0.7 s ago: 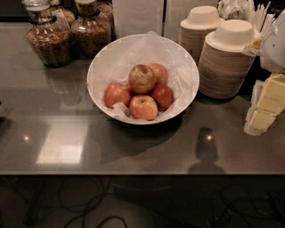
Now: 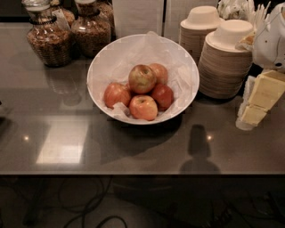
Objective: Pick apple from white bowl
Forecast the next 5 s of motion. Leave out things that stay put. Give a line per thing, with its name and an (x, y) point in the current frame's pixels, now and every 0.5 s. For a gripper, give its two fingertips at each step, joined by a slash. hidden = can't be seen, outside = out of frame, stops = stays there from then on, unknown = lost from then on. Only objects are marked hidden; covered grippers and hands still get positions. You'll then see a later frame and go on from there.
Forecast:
robot gripper with yellow fingers: (243, 127)/(237, 46) (229, 118)/(222, 37) (209, 106)/(204, 31) (187, 94)/(187, 26) (172, 91)/(170, 28) (160, 93)/(156, 34) (151, 98)/(145, 41) (148, 100)/(143, 48) (145, 102)/(140, 55) (141, 100)/(138, 64) (138, 95)/(137, 68)

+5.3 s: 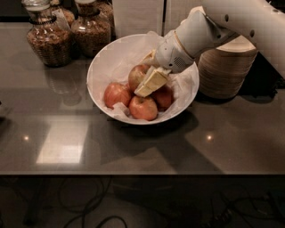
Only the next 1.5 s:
red-green apple: (142, 79) (145, 68) (147, 58) (149, 51)
robot gripper with yellow fingers: (138, 94)/(137, 69) (141, 85)/(140, 57) (144, 76)/(143, 45) (147, 70)/(145, 37)

